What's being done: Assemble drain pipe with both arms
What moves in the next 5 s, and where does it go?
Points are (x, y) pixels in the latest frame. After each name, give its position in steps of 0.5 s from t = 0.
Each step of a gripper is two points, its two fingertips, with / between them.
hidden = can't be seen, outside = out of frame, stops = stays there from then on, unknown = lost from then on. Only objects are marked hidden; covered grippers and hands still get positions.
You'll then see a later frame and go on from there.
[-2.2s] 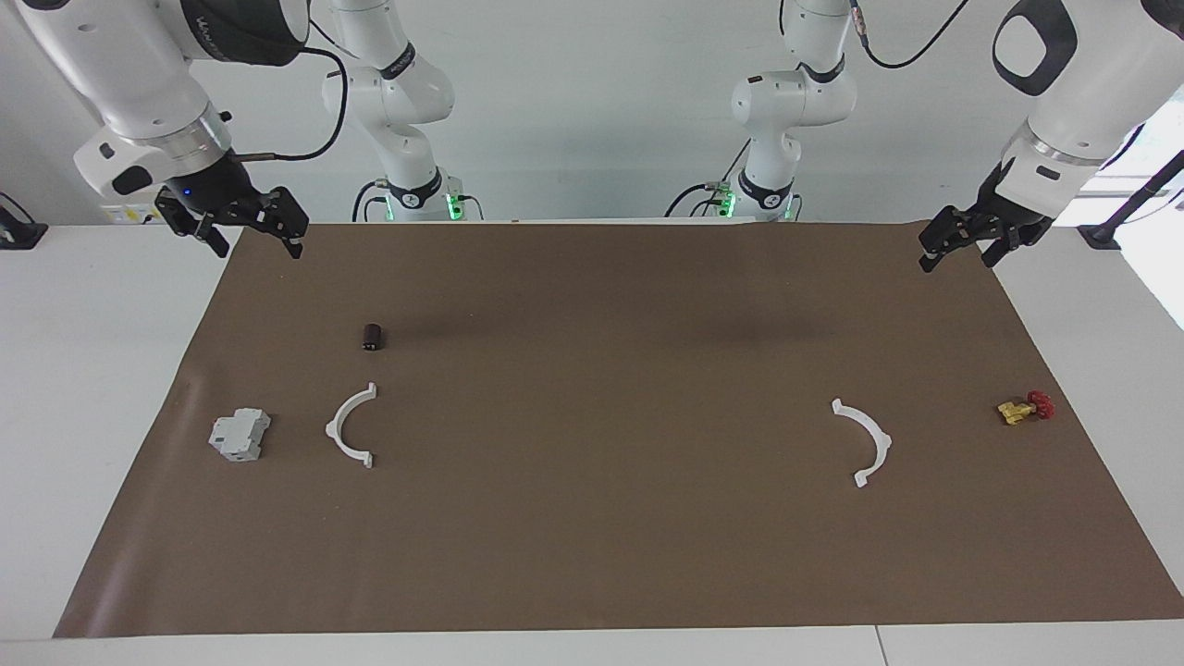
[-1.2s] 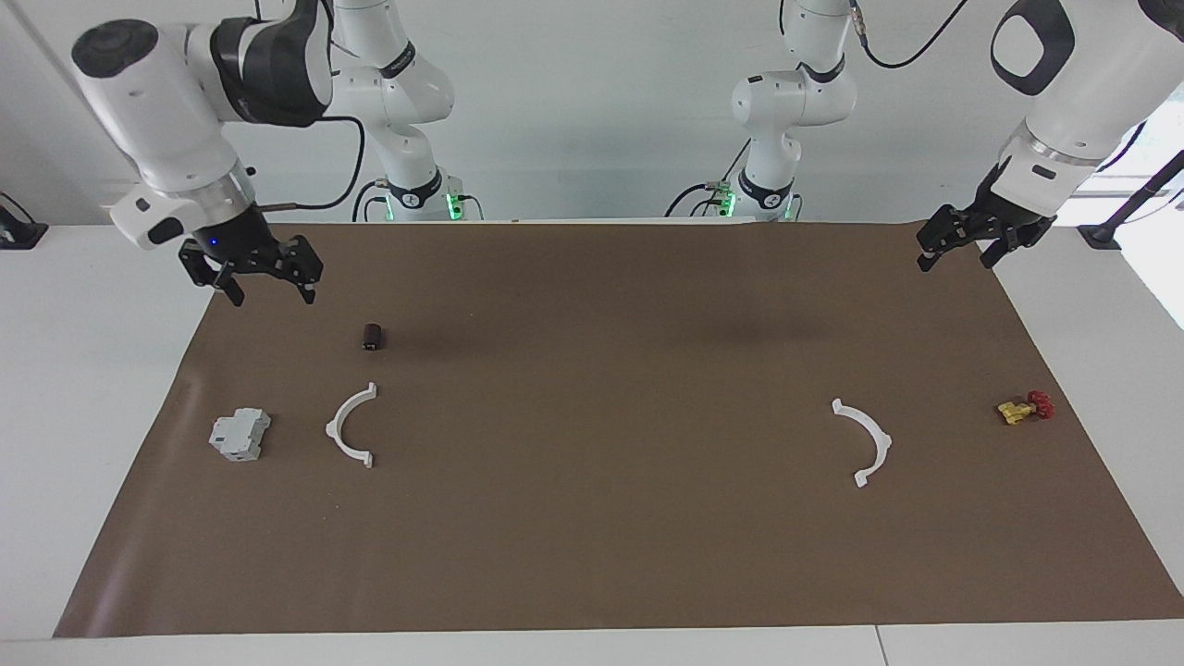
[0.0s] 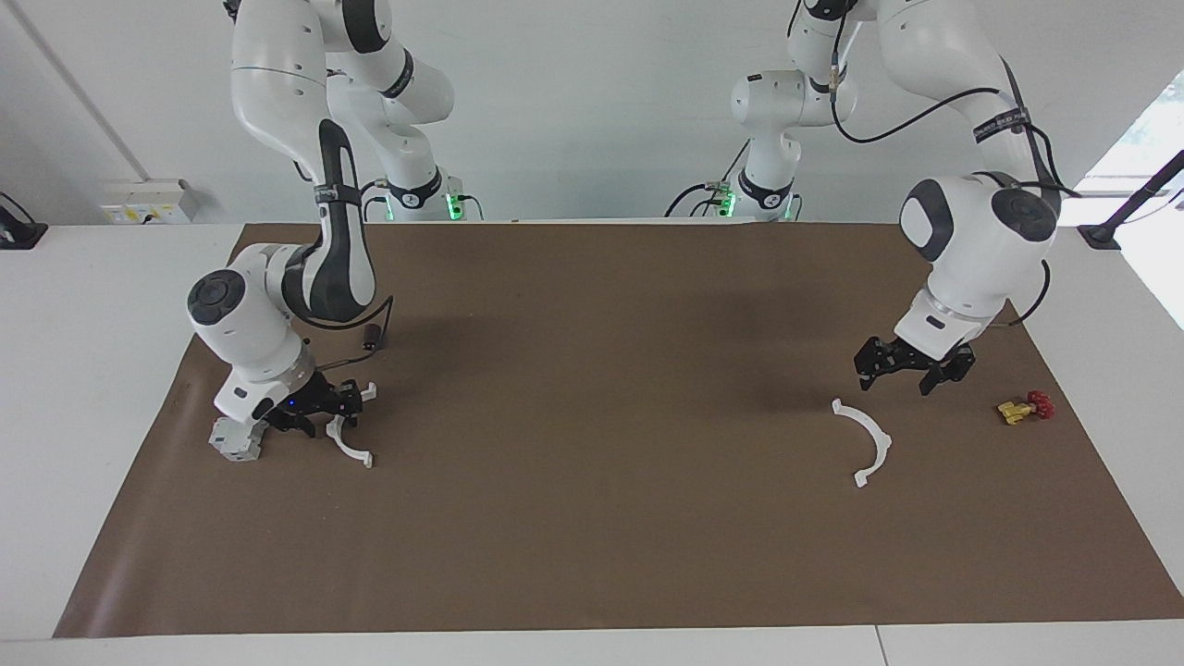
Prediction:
white half-ring pipe clamp: (350, 426) (351, 424) (449, 406) (546, 402) (579, 408) stops
white half-ring pipe clamp: (864, 442) (864, 442) (864, 442) (868, 441) (869, 432) (837, 418) (748, 408) (685, 412) (641, 414) (629, 414) (624, 414)
robot's left gripper: (867, 389)/(923, 392) (865, 428)/(914, 430) (872, 440)/(919, 441) (883, 445)/(898, 445) (896, 438)/(908, 438) (842, 426)/(855, 425) (747, 410)/(760, 409) (684, 414)/(696, 413) (650, 417)/(661, 416) (636, 420)/(647, 420) (636, 420)/(647, 421)
robot's right gripper: (313, 433)/(352, 424) (330, 433)/(342, 430) (385, 421)/(397, 419) (559, 404)/(570, 403) (550, 419)/(561, 418) (551, 420)/(561, 419) (529, 417)/(574, 412) (383, 350)/(445, 351) (275, 272)/(341, 276) (262, 260)/(329, 264) (263, 259)/(330, 263)

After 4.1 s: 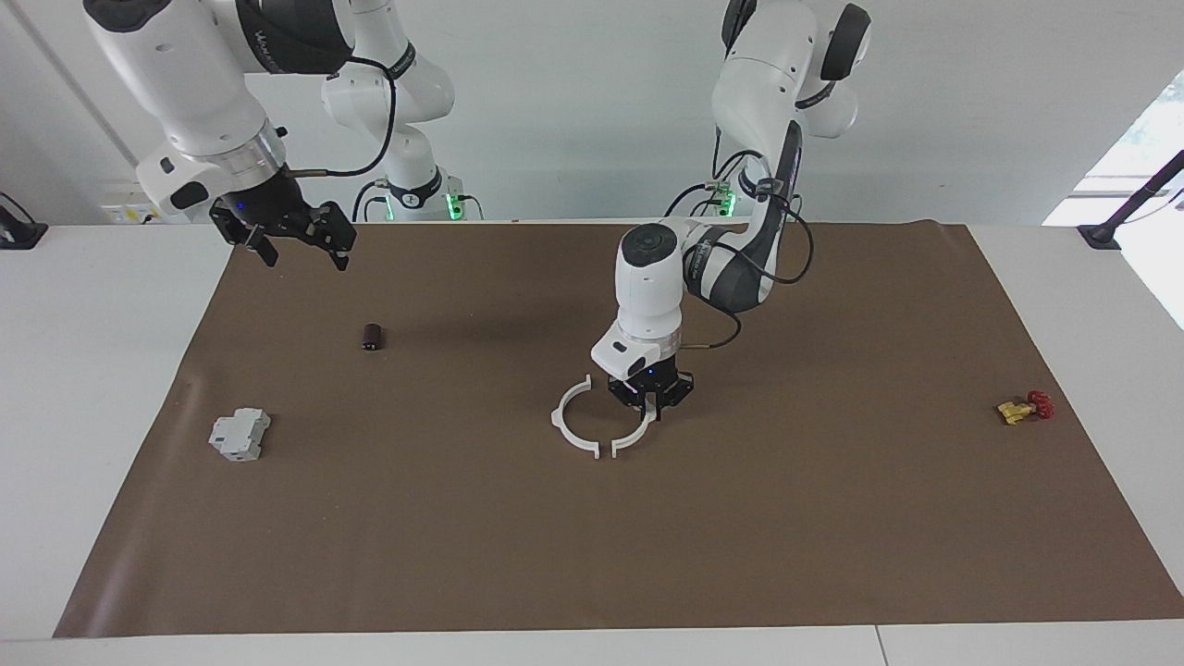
robot's left gripper: (645, 418)/(656, 418) (636, 420)/(647, 420) (635, 420)/(646, 421) (630, 418)/(641, 418) stops
robot's right gripper: (275, 261)/(341, 265) (261, 260)/(329, 264) (264, 258)/(331, 262) (252, 261)/(319, 264) (253, 260)/(319, 263) (253, 260)/(319, 263) (252, 260)/(319, 263) (247, 244)/(315, 247) stops

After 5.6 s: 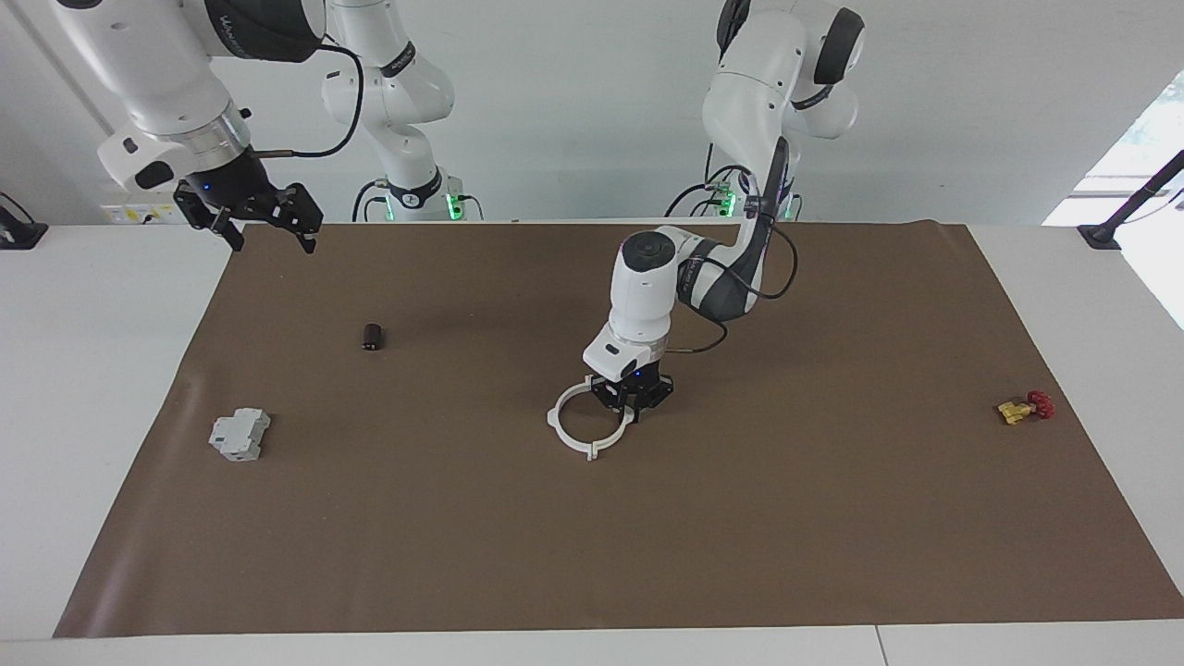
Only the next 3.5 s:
robot's left gripper: (621, 421)/(632, 421) (602, 420)/(648, 420) (613, 428)/(663, 425) (668, 440)/(713, 434) (777, 398)/(831, 392) (854, 350)/(907, 338) (904, 301)/(959, 291) (939, 261)/(999, 253)

